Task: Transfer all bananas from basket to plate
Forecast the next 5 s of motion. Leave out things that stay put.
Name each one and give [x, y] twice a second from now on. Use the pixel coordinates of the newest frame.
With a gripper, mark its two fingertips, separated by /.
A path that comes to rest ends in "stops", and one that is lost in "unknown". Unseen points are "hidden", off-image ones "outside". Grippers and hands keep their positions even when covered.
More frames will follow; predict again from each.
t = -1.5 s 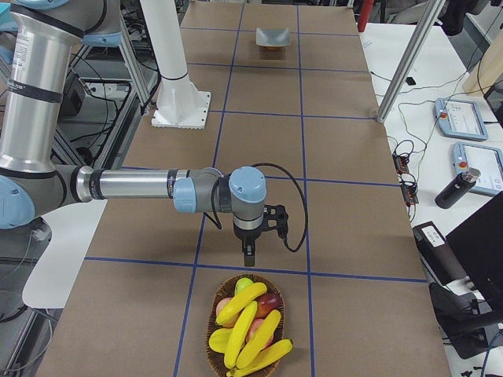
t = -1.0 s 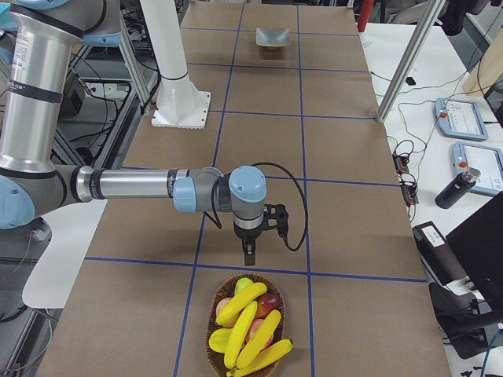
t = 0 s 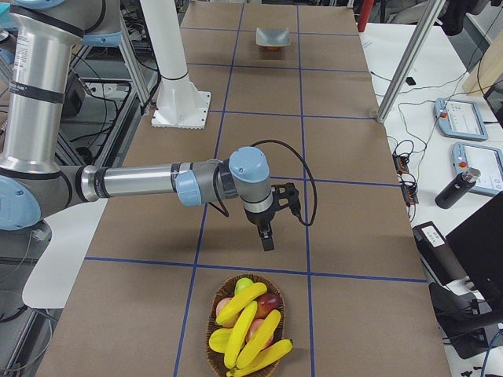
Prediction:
yellow banana: [240, 302] [240, 302] [240, 302] [241, 301] [241, 299] [244, 295] [264, 272] [284, 248] [301, 219] [311, 180] [321, 140]
robot's right gripper: [264, 222]/[270, 248] [261, 242]/[273, 266] [245, 266]/[262, 287] [237, 281]/[254, 302] [241, 289]/[248, 299] [246, 286]/[254, 295] [265, 280]/[273, 289] [290, 256]/[295, 267] [303, 209]/[305, 221] [317, 160]/[317, 172] [326, 126]/[324, 136]

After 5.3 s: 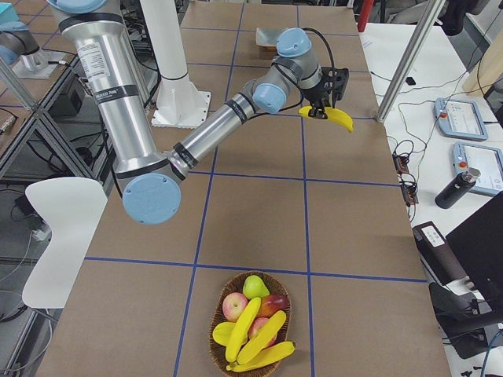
yellow banana: [328, 116] [317, 95] [306, 78] [296, 67] [286, 56] [282, 51] [281, 48] [281, 47] [281, 48] [280, 39] [279, 34]
robot's left gripper: [297, 1]/[292, 2] [296, 19]/[291, 15] [283, 41]/[278, 35] [273, 49]/[267, 42] [269, 51]/[263, 44] [267, 53]/[261, 47] [263, 55]/[257, 49] [260, 55]/[258, 52] [262, 56]/[260, 54] [265, 51]/[264, 50] [266, 39]/[265, 40]
robot's right gripper: [328, 109]/[325, 119] [319, 84]/[316, 93] [304, 70]/[302, 79] [290, 60]/[289, 69] [281, 49]/[280, 58] [277, 44]/[277, 54] [276, 43]/[276, 52] [276, 41]/[276, 50] [281, 37]/[281, 57] [296, 69]/[295, 90] [304, 113]/[305, 132]

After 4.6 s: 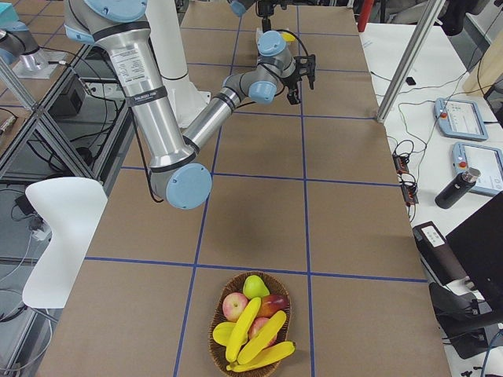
yellow banana: [241, 329] [241, 329] [241, 329] [241, 329] [241, 329] [241, 329] [241, 329] [241, 329] [240, 328] [239, 327] [245, 313]
yellow banana: [263, 338] [263, 338] [263, 338] [263, 338] [263, 338] [264, 339] [267, 342] stops
robot's left gripper: [266, 48]/[265, 47] [264, 37]/[263, 38] [262, 36]/[261, 38] [265, 35]/[263, 38] [270, 28]/[265, 33] [276, 17]/[270, 22] [277, 14]/[271, 19] stops
robot's right gripper: [299, 80]/[298, 101] [303, 125]/[306, 145] [299, 175]/[307, 196] [287, 215]/[299, 238] [272, 248]/[286, 273] [258, 274]/[277, 297] [245, 290]/[267, 310] [242, 311]/[263, 328] [238, 312]/[256, 327] [237, 316]/[247, 326] [245, 308]/[255, 316]

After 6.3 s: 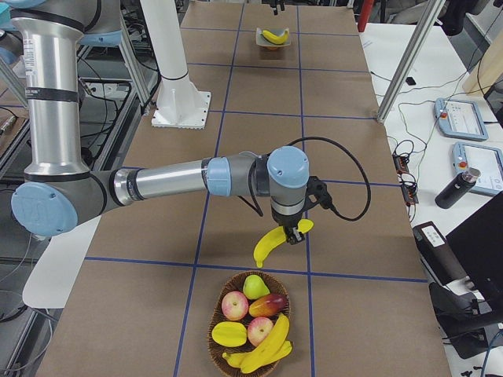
yellow banana: [279, 238] [291, 195] [303, 153] [309, 116] [297, 94] [285, 72] [280, 62] [277, 56] [277, 53] [278, 50] [278, 45]
robot's left gripper: [280, 14]/[274, 18] [289, 16]/[285, 19] [291, 32]/[287, 31] [284, 50]/[279, 46] [277, 56]/[271, 50] [269, 60]/[262, 53] [268, 61]/[260, 54] [264, 63]/[257, 57] [260, 65]/[256, 62] [260, 66]/[257, 63] [263, 61]/[261, 59]
robot's right gripper: [283, 228]/[289, 240] [304, 191]/[307, 203] [312, 151]/[312, 162] [316, 107]/[314, 117] [304, 81]/[302, 91] [287, 64]/[285, 74] [277, 55]/[275, 65] [275, 51]/[274, 61] [275, 50]/[274, 60] [280, 39]/[278, 62] [294, 58]/[291, 80]

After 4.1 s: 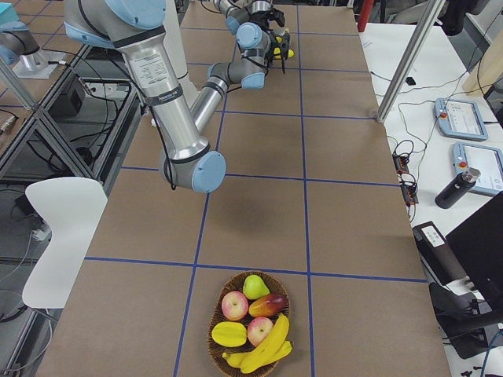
yellow banana: [277, 53] [278, 49] [279, 44] [280, 34] [279, 26] [277, 30] [275, 36] [273, 40] stops
robot's left gripper: [260, 65]/[256, 62] [260, 66]/[257, 63] [265, 59]/[263, 57] [274, 47]/[272, 47] [272, 35]/[268, 37] [268, 32]/[265, 35] [269, 31]/[263, 37] [270, 28]/[262, 35] [273, 24]/[265, 30] stops
robot's right gripper: [275, 48]/[274, 59] [281, 40]/[279, 63] [297, 64]/[293, 86] [303, 101]/[301, 121] [298, 148]/[301, 169] [294, 187]/[302, 210] [294, 199]/[303, 223] [292, 212]/[301, 237] [280, 256]/[293, 282] [274, 284]/[291, 311] [274, 311]/[291, 340]

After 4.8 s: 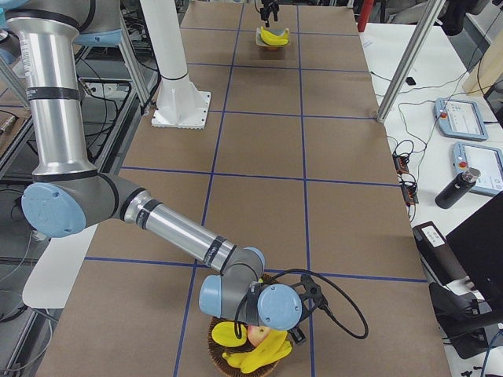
yellow banana: [268, 346] [268, 346] [268, 346] [269, 345] [276, 341] [287, 332] [307, 292] [321, 243] [324, 186] [320, 144] [318, 112]
robot's left gripper: [274, 24]/[266, 30] [274, 24]/[266, 30] [274, 24]/[266, 30] [274, 24]/[266, 30] [274, 24]/[266, 30] [274, 24]/[266, 30] [278, 27]/[271, 32] [281, 37]/[275, 40] [278, 51]/[273, 51] [275, 64]/[270, 63] [271, 67]/[265, 64]
robot's right gripper: [277, 302]/[295, 330] [269, 318]/[284, 347] [265, 324]/[280, 352] [266, 332]/[275, 351] [269, 331]/[277, 347] [286, 320]/[294, 336] [309, 286]/[315, 304] [327, 235]/[330, 252] [329, 179]/[328, 194] [326, 134]/[324, 147] [321, 106]/[318, 118]

